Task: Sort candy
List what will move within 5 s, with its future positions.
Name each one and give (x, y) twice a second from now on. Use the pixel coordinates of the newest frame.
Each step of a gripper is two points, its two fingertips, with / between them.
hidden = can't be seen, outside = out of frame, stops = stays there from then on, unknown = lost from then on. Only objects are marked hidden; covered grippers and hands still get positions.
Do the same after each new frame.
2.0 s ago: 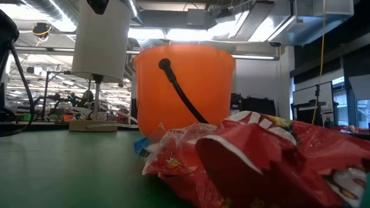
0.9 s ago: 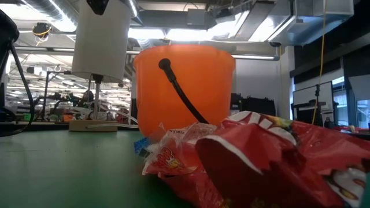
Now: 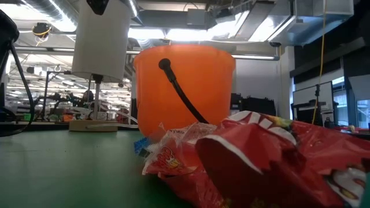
robot's left gripper: outside outside outside (133, 2)/outside (134, 1)/outside outside (149, 0)/outside outside outside outside outside
robot's right gripper: outside outside outside outside (303, 24)/(303, 24) outside outside outside outside outside outside

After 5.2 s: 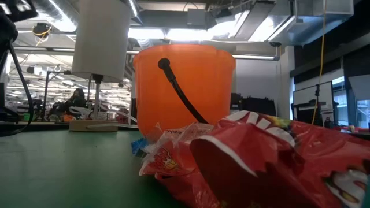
robot's right gripper: outside outside outside outside outside (369, 20)/(343, 39) outside outside outside outside (354, 29)/(354, 30)

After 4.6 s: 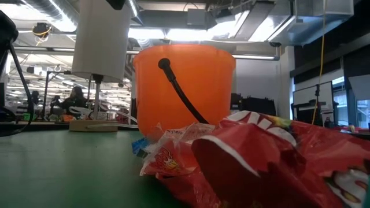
red candy wrapper: hidden (330, 2) (236, 2) (203, 12) (191, 24) hidden hidden hidden hidden hidden hidden
robot's right gripper: outside (335, 0)/(335, 0) outside (199, 25)/(199, 25) (200, 29)/(200, 29) (200, 27)/(200, 30) (225, 5)/(225, 20) outside outside outside outside

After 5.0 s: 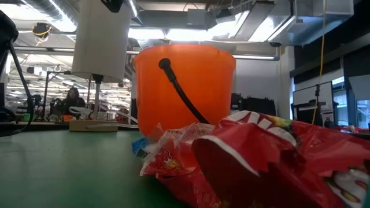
robot's right gripper: outside outside outside outside outside outside (305, 47)/(305, 50) (245, 34)/(246, 36) (211, 35)/(211, 37) (205, 44)/(206, 45) (190, 66)/(191, 67)

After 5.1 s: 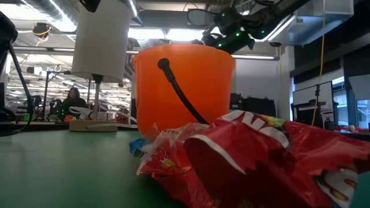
robot's left gripper: outside outside outside outside outside outside outside (121, 3)/outside stops
robot's right gripper: (189, 69)/(190, 70) (187, 71)/(192, 74) (211, 54)/(215, 57) (282, 70)/(287, 74) (332, 134)/(341, 141) (332, 132)/(343, 136) (344, 148)/(359, 149) (353, 158)/(366, 156) (355, 149)/(358, 148) (327, 111)/(329, 111) (284, 29)/(282, 41)

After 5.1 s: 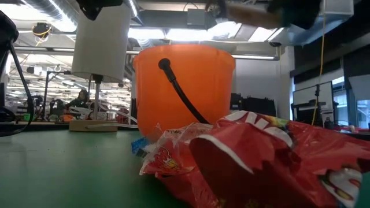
robot's left gripper: (122, 1)/outside outside outside outside outside outside outside outside outside outside outside
robot's right gripper: (269, 13)/(268, 27) outside outside outside outside outside outside outside outside outside outside

